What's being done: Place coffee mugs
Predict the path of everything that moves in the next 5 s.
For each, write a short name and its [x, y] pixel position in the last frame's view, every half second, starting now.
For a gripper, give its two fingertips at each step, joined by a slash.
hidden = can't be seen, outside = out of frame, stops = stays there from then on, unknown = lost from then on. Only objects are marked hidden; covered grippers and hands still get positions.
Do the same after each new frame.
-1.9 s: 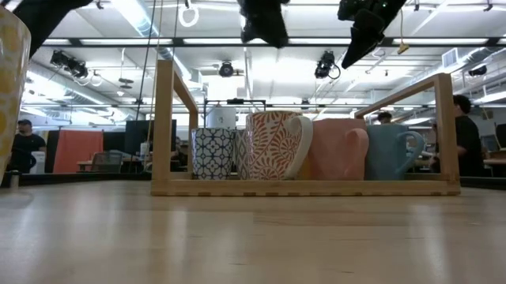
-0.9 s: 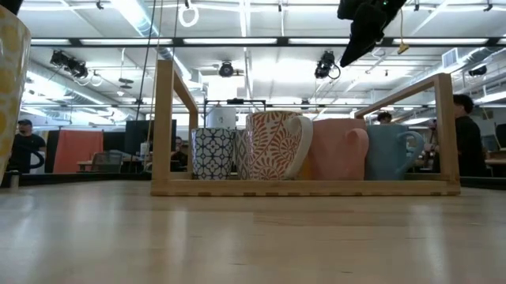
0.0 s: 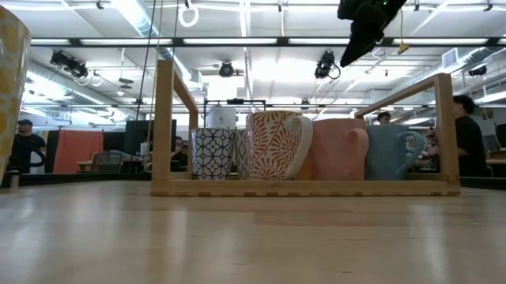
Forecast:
white mug with yellow dots: [8, 92] [8, 92] [7, 92] [6, 88] [6, 77] [63, 72] [225, 35] [255, 54] [255, 52] [252, 52] [233, 77]
robot's left gripper: outside outside [40, 60]/outside [29, 95]/outside [9, 91]/outside [93, 34]/[83, 29] [222, 33]/[222, 29] [244, 60]/[245, 58] [244, 58]/[244, 55] [241, 54]/[241, 51] [234, 70]/[235, 67]
robot's right gripper: [340, 63]/[340, 67] [340, 63]/[340, 67] [340, 63]/[340, 67] [340, 63]/[340, 67] [340, 63]/[340, 67] [346, 51]/[346, 54] [358, 24]/[355, 31] [366, 7]/[361, 15] outside/[356, 4] [373, 27]/[365, 35] [373, 35]/[365, 43]

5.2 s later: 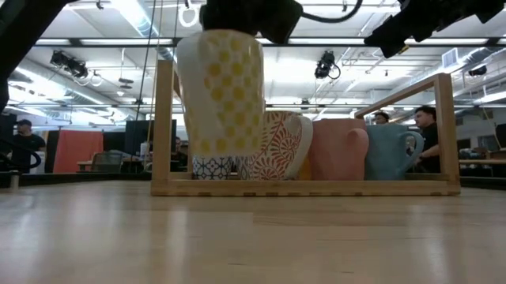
white mug with yellow dots: [221, 94] [233, 110] [224, 130] [222, 142] [222, 147] [221, 149] stops
robot's left gripper: [218, 91]/[218, 89] [228, 103]/[228, 102] [220, 116]/[220, 115] [217, 126]/[218, 126] [217, 127]/[217, 126] [216, 127]/[218, 126] [217, 127]/[219, 128] [219, 96]/[221, 93] outside outside [158, 18]/[153, 8]
robot's right gripper: [373, 34]/[365, 42] [373, 34]/[365, 42] [373, 34]/[365, 42] [373, 34]/[365, 42] [373, 34]/[365, 42] [373, 34]/[365, 42] [373, 34]/[365, 42] [373, 34]/[365, 42] [373, 33]/[365, 42] [368, 25]/[360, 34] [365, 20]/[358, 29]

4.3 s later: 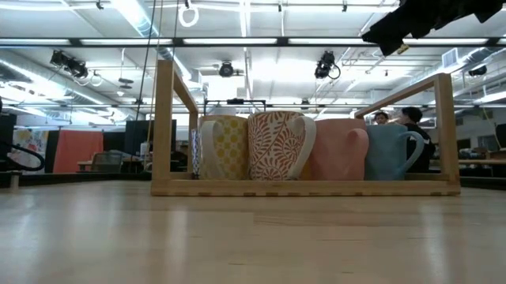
robot's left gripper: outside [164, 6]/outside [149, 41]/[143, 34] [131, 54]/[125, 47] [136, 76]/[133, 72] [138, 84]/[135, 80] stops
robot's right gripper: [371, 30]/[363, 39] [367, 24]/[359, 33] [363, 15]/[356, 24] [361, 11]/[354, 20] [361, 11]/[354, 20] [373, 13]/[365, 22] [387, 33]/[379, 41] [399, 39]/[390, 48] [402, 49]/[392, 56] [398, 55]/[389, 62] [398, 56]/[389, 63]

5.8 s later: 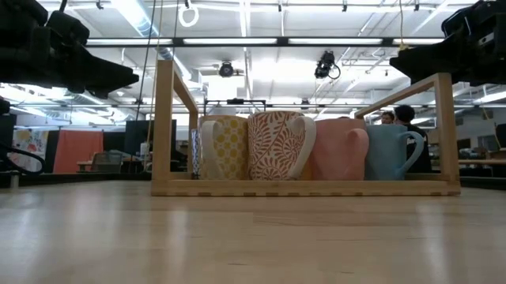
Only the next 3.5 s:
robot's left gripper: [139, 81]/[132, 76] [139, 80]/[133, 75] [140, 71]/[134, 65] [140, 70]/[133, 64] [139, 73]/[133, 68] stops

